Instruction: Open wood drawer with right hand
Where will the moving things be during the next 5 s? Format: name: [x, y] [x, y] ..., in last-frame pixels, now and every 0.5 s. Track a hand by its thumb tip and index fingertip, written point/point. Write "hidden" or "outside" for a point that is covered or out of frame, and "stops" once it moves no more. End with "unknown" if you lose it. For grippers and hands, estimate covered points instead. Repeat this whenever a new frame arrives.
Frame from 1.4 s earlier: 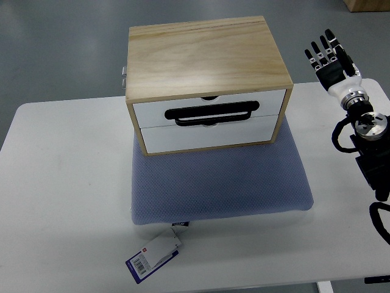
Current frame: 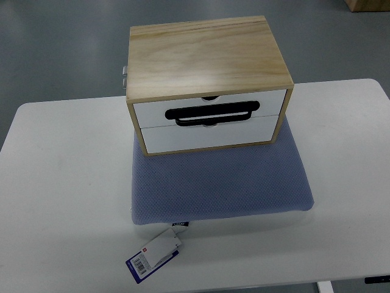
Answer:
white-fronted wooden drawer with black handle: [210, 109] [210, 109] [210, 109] [210, 109] [210, 109] [210, 109] [210, 109] [210, 111] [210, 115] [211, 120] [213, 124]
right robot hand: outside [234, 79]/[199, 40] [233, 125]/[200, 93] [237, 131]/[208, 100] [234, 138]/[206, 106] [234, 143]/[208, 110] [234, 147]/[207, 117] [233, 152]/[206, 122] [232, 158]/[204, 128] [232, 168]/[200, 139] [236, 176]/[201, 148]

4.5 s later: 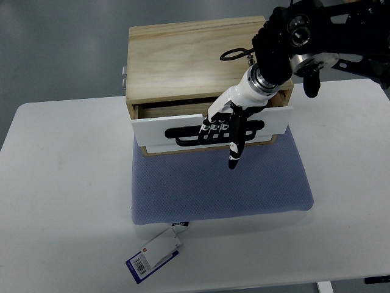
white-fronted wooden drawer with black handle: [211, 120] [213, 124] [213, 125] [214, 127] [215, 129] [217, 134] stops
right robot hand: [232, 168]/[200, 139] [236, 176]/[201, 148] [236, 179]/[200, 152] [236, 182]/[200, 155] [240, 187]/[203, 160] [244, 196]/[204, 168] [249, 199]/[208, 171] [251, 161]/[209, 130] [266, 79]/[229, 41] outside [354, 16]/[341, 1]

